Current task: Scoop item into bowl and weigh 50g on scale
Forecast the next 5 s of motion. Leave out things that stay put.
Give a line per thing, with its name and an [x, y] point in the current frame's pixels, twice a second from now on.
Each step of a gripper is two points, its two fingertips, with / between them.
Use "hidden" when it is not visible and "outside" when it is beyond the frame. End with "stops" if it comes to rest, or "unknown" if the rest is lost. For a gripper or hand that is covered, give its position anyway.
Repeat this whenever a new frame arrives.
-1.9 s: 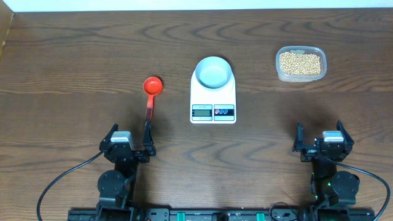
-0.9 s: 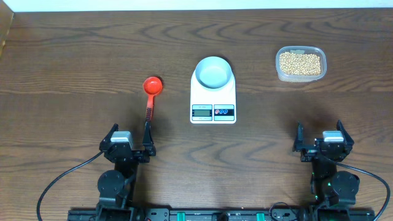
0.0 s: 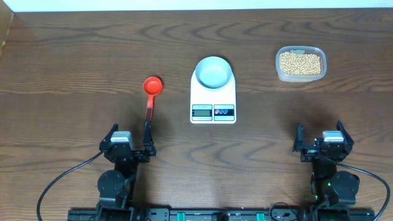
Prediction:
robot's left gripper: [118, 124]/[147, 124] [118, 124]/[147, 124] [118, 124]/[147, 124] [118, 124]/[147, 124] [119, 125]/[148, 125] [113, 112]/[144, 112] [113, 83]/[145, 83] [109, 70]/[139, 69] [118, 81]/[146, 80] [123, 84]/[149, 84] [123, 83]/[149, 82]

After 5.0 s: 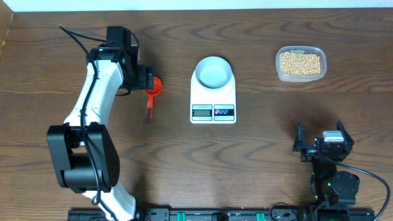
robot's left gripper: [123, 83]/[149, 82] [126, 85]/[151, 84] [127, 85]/[152, 85] [129, 89]/[153, 88] [130, 92]/[153, 91] [130, 91]/[153, 91] [131, 91]/[153, 91] [134, 91]/[150, 91] [136, 91]/[148, 91] stops

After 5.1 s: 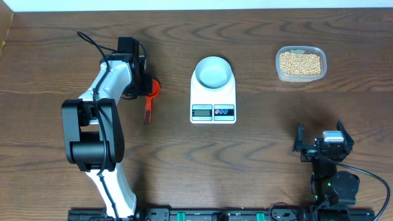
red measuring scoop: [150, 96] [150, 96] [149, 97] [149, 97] [147, 94] [142, 83] [142, 85] [147, 91] [161, 95] [171, 96] [173, 96]
robot's left gripper: [139, 91]/[145, 91] [139, 90]/[145, 90] [141, 90]/[143, 90] [141, 90]/[142, 90] [141, 87]/[142, 87] [132, 72]/[133, 72] [130, 79]/[131, 78] [132, 90]/[133, 90] [154, 98]/[155, 97] [162, 98]/[162, 97] [162, 99]/[162, 98]

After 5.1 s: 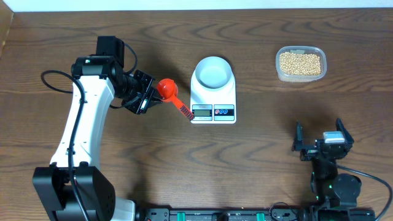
red measuring scoop: [173, 96] [173, 95] [174, 92] [183, 89] [203, 84] [217, 80] [225, 78] [228, 77] [229, 78] stops
robot's left gripper: [162, 99]/[162, 98] [162, 99]/[162, 98] [162, 99]/[163, 98] [171, 94]/[172, 93] [192, 89]/[193, 88] [209, 87]/[209, 86] [216, 89]/[217, 88] [217, 85]/[217, 84] [221, 87]/[221, 86] stops
robot's right gripper: [298, 121]/[335, 119] [302, 116]/[339, 114] [285, 85]/[312, 82] [252, 82]/[265, 83] [225, 87]/[238, 87] [223, 90]/[237, 90] [225, 86]/[239, 87] [230, 78]/[242, 79] [230, 78]/[240, 79] [236, 79]/[237, 79] [236, 79]/[236, 79]

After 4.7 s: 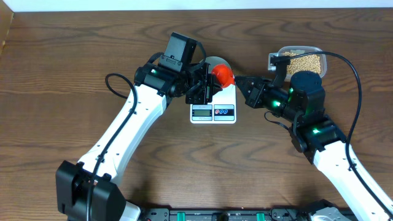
red measuring scoop: [232, 79] [232, 79] [236, 76] [246, 72] [285, 64] [317, 59] [323, 59] [320, 60] [318, 60] [317, 60] [315, 60]
robot's left gripper: [221, 87]/[221, 86] [220, 97]/[222, 76] [218, 99]/[221, 69] [192, 83]/[199, 53] [182, 75]/[199, 64] [189, 75]/[190, 75] [211, 92]/[212, 92] [215, 106]/[216, 106] stops
robot's right gripper: [236, 79]/[236, 79] [236, 79]/[236, 79] [239, 78]/[239, 78] [246, 75]/[246, 75] [286, 57]/[286, 57] [321, 58]/[321, 58] [319, 58]/[319, 58] [319, 59]/[319, 59] [315, 59]/[315, 59] [315, 59]/[315, 59] [312, 58]/[312, 58]

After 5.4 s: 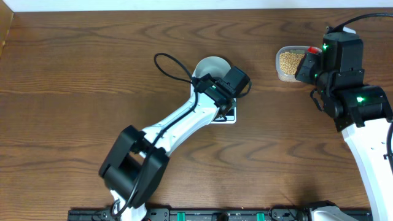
robot's left gripper: [216, 107]/[217, 106] [217, 115]/[218, 115] [219, 112]/[220, 112] stops

